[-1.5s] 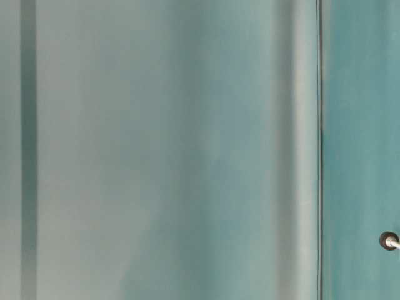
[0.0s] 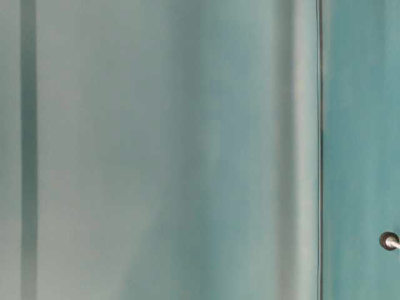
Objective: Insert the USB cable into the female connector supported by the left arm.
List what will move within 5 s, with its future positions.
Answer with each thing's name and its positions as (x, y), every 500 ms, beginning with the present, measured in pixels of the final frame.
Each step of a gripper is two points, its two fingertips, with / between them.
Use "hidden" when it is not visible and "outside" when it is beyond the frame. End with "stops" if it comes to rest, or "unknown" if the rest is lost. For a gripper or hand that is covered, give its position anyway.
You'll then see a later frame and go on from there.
USB cable with silver plug: hidden (396, 28) (373, 50) hidden hidden hidden hidden hidden hidden hidden hidden
black robot gripper: outside (394, 19)/(399, 14) (374, 64)/(378, 54) outside outside outside outside outside outside outside outside

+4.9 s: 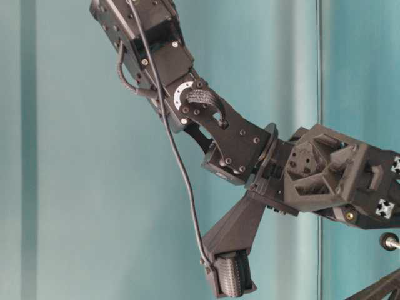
black robot gripper: outside outside outside outside outside outside outside outside (354, 124)/(384, 120) (321, 92)/(346, 85) (283, 47)/(300, 32)

